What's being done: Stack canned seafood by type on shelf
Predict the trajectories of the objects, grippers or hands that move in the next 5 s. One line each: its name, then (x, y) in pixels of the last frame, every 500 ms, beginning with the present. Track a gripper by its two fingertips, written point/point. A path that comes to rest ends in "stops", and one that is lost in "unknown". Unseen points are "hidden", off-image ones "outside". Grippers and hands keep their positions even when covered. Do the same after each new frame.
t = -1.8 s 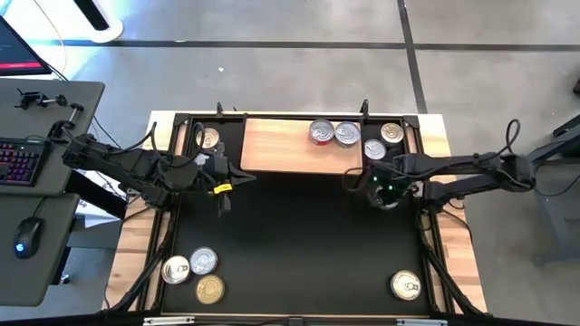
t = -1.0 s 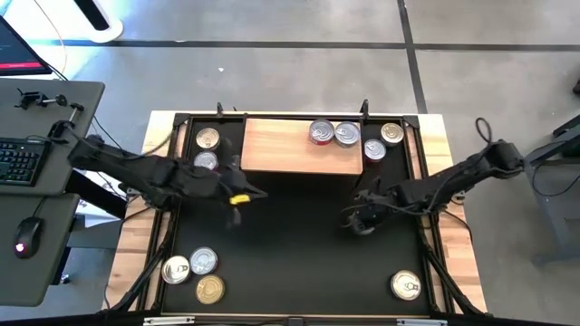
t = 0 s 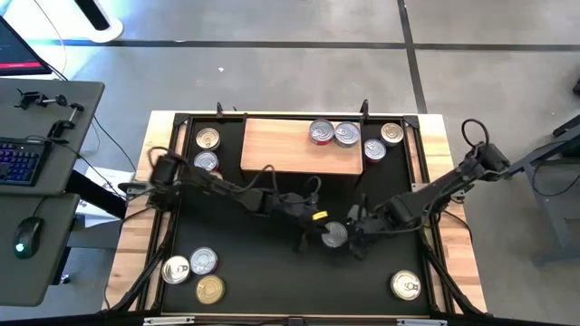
silver can with pale label: (334, 235) (334, 235) (333, 235) (329, 237) (322, 237) (328, 236) (336, 236) hidden hidden (346, 134) hidden
left gripper: (330, 231)/(329, 228) (330, 236)/(330, 233) (328, 235)/(328, 233) (326, 238)/(326, 235) (325, 235)/(325, 232) (310, 206)/(310, 203) (284, 216)/(283, 213) (259, 207)/(258, 205) (245, 189)/(244, 187) (240, 182)/(239, 180) (240, 180)/(239, 178)
right gripper: (342, 249)/(337, 219) (336, 252)/(336, 220) (331, 250)/(328, 222) (330, 251)/(324, 225) (325, 248)/(320, 226) (330, 245)/(326, 226) (338, 244)/(335, 227) (342, 240)/(339, 223) (344, 190)/(343, 173) (347, 141)/(348, 124) (349, 139)/(350, 122)

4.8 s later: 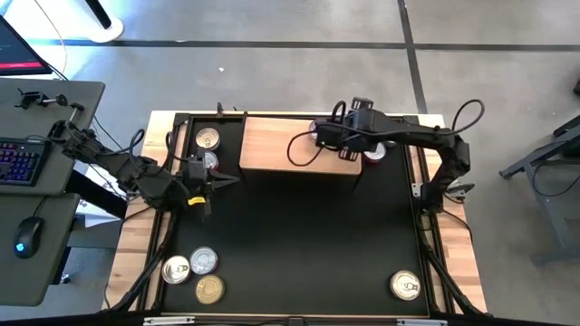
left gripper: (240, 180)/(239, 178) (240, 180)/(239, 178) (240, 181)/(239, 179) (240, 181)/(239, 179) (240, 181)/(239, 179) (240, 181)/(239, 179) (240, 181)/(239, 179) (242, 183)/(241, 181) (250, 194)/(249, 193) (263, 226)/(262, 224) (278, 265)/(278, 263)
right gripper: (349, 139)/(351, 121) (348, 140)/(350, 123) (348, 141)/(349, 124) (347, 141)/(349, 124) (347, 143)/(349, 123) (346, 147)/(350, 119) (346, 150)/(350, 117) (338, 156)/(349, 124) (328, 209)/(341, 182) (361, 277)/(365, 248) (385, 290)/(392, 264)

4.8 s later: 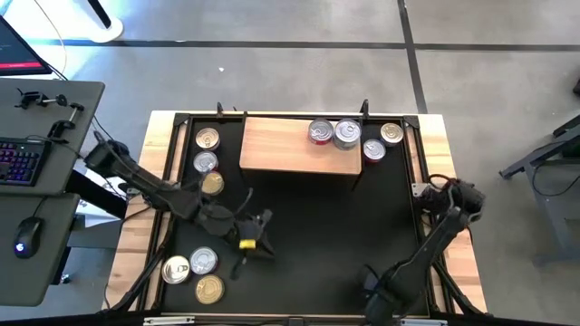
pale gold can with pink label: hidden hidden (365, 255) (322, 251) (290, 247) (290, 247) (291, 248) (288, 250) (285, 253) stops
left gripper: (275, 259)/(275, 256) (283, 275)/(283, 272) (290, 291)/(290, 288) (285, 295)/(286, 292) (280, 281)/(281, 278) (281, 259)/(282, 256) (285, 255)/(286, 252) (283, 256)/(283, 254) (279, 259)/(279, 256) (265, 257)/(264, 254) (250, 254)/(249, 251)
right gripper: (391, 295)/(397, 269) (377, 281)/(383, 257) (363, 267)/(370, 246) (318, 262)/(326, 239) (289, 262)/(298, 235) (292, 266)/(300, 235) (290, 264)/(293, 235) (288, 263)/(287, 239) (286, 263)/(280, 244) stops

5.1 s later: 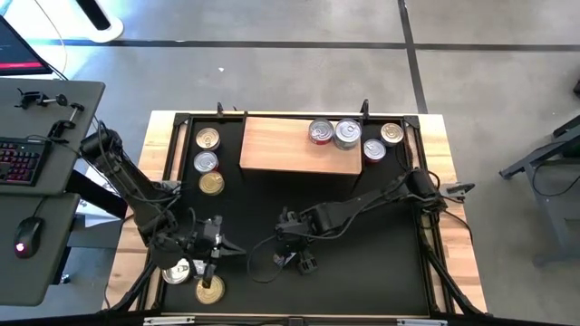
pale gold can with pink label: (285, 256) hidden hidden hidden (285, 134) hidden hidden hidden hidden (295, 135) (295, 135)
left gripper: (247, 254)/(246, 251) (230, 238)/(230, 236) (213, 223)/(213, 221) (208, 224)/(207, 221) (213, 233)/(212, 231) (221, 236)/(220, 234) (222, 236)/(221, 235) (222, 236)/(221, 235) (219, 249)/(219, 245) (215, 264)/(217, 258) (205, 286)/(214, 267)
right gripper: (289, 264)/(280, 248) (285, 259)/(277, 243) (281, 254)/(274, 238) (279, 203)/(275, 186) (285, 144)/(286, 126) (293, 143)/(294, 126) (295, 147)/(296, 123) (295, 149)/(296, 120) (292, 162)/(294, 130) (287, 178)/(292, 143) (276, 199)/(288, 164)

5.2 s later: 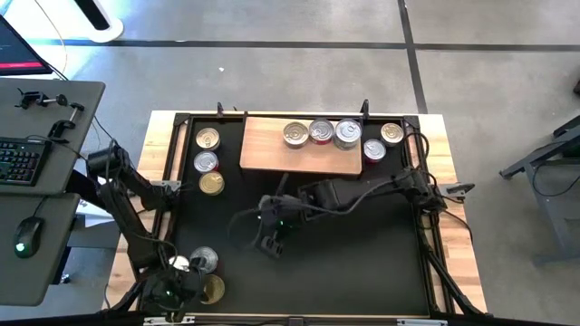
gold can: (210, 289) (210, 289) (235, 282) (259, 276) (284, 269) (285, 267) (286, 266) (289, 266) (280, 267) (276, 264) (279, 260)
left gripper: (198, 296)/(212, 269) (207, 300)/(219, 274) (233, 293)/(244, 270) (260, 286)/(269, 265) (286, 280)/(294, 260) (284, 279)/(289, 257) (281, 279)/(285, 253) (280, 274)/(282, 262) (278, 271)/(279, 267) (272, 271)/(273, 268) (266, 272)/(267, 268)
right gripper: (270, 209)/(286, 174) (302, 254)/(305, 223) (308, 267)/(313, 238) (314, 280)/(321, 253) (321, 293)/(328, 268) (310, 288)/(316, 260) (299, 282)/(303, 252) (295, 282)/(297, 252) (291, 283)/(290, 254) (291, 280)/(288, 250) (295, 274)/(291, 244)

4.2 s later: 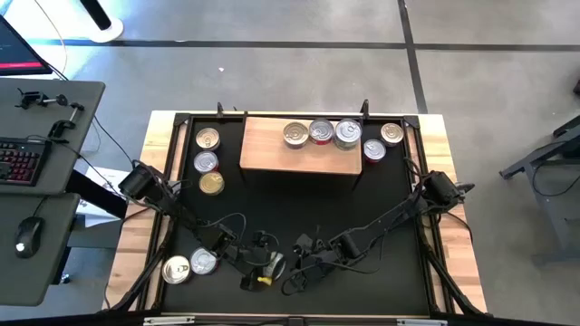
gold can: (274, 266) (277, 262) (280, 258) (282, 255) (282, 258) (282, 264) (274, 275) (274, 279) (275, 280) (275, 281) (268, 279)
left gripper: (276, 271)/(277, 267) (270, 271)/(271, 268) (263, 272)/(264, 269) (266, 269)/(267, 265) (278, 265)/(278, 261) (279, 269)/(279, 266) (271, 268)/(272, 265) (260, 278)/(261, 275) (262, 284)/(263, 280) (266, 287)/(267, 283) (267, 285)/(268, 281)
right gripper: (289, 283)/(286, 254) (293, 278)/(290, 248) (296, 272)/(293, 242) (295, 269)/(292, 240) (290, 272)/(288, 243) (287, 275)/(281, 248) (283, 277)/(274, 253) (294, 288)/(288, 260) (290, 291)/(284, 263) (280, 292)/(275, 264) (273, 289)/(266, 266)

